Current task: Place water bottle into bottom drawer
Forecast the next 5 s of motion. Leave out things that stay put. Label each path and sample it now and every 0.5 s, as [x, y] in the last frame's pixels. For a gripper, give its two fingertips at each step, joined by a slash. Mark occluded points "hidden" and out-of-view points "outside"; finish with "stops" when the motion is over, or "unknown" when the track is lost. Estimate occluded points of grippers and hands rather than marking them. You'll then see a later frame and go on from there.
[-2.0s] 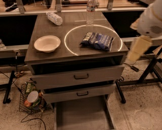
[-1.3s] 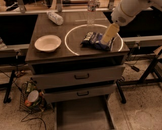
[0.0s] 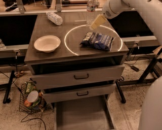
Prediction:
clear water bottle with red-striped label: [91, 11] [91, 11] [91, 11] [91, 11] [91, 11] [91, 10] [90, 9] [88, 5] [91, 4] [97, 5] [99, 5]
robot gripper with yellow fingers: [91, 29]/[96, 22] [86, 23]/[92, 17] [82, 18]/[88, 12] [79, 17]/[85, 11] [77, 16]/[86, 10] [81, 14]/[91, 9] [85, 11]/[94, 8] [82, 7]/[91, 4] [85, 7]/[94, 3] [90, 7]/[99, 3] [91, 8]/[101, 3]

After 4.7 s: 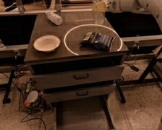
clear water bottle with red-striped label: [99, 5] [98, 5] [97, 7] [111, 16] [139, 23] [139, 38] [139, 62] [138, 84] [135, 93] [128, 102] [115, 110]
robot gripper with yellow fingers: [92, 8]/[101, 3] [91, 8]/[101, 3] [90, 10]/[100, 4] [102, 20]/[115, 12] [127, 30]/[144, 20] [128, 44]/[145, 34] [130, 69]/[144, 58] [131, 91]/[143, 80] [128, 99]/[139, 89] [122, 107]/[132, 98] [108, 115]/[119, 106]

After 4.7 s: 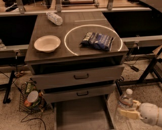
clear water bottle with red-striped label: [125, 106] [110, 111] [98, 113] [96, 113] [93, 112] [90, 110] [87, 109] [87, 110] [86, 110] [87, 109] [88, 109]
robot gripper with yellow fingers: [118, 110]/[128, 101] [104, 115]/[114, 107] [92, 117]/[102, 109] [91, 117]/[100, 109] [88, 115]/[97, 108] [85, 113]/[93, 107] [82, 111]/[90, 105] [83, 112]/[90, 106] [83, 112]/[90, 106] [84, 112]/[91, 105] [84, 113]/[91, 104]

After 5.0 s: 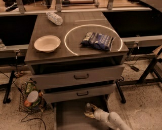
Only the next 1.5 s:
robot gripper with yellow fingers: [84, 113]/[91, 104] [86, 119]/[96, 102] [92, 118]/[102, 102] [96, 116]/[106, 102]

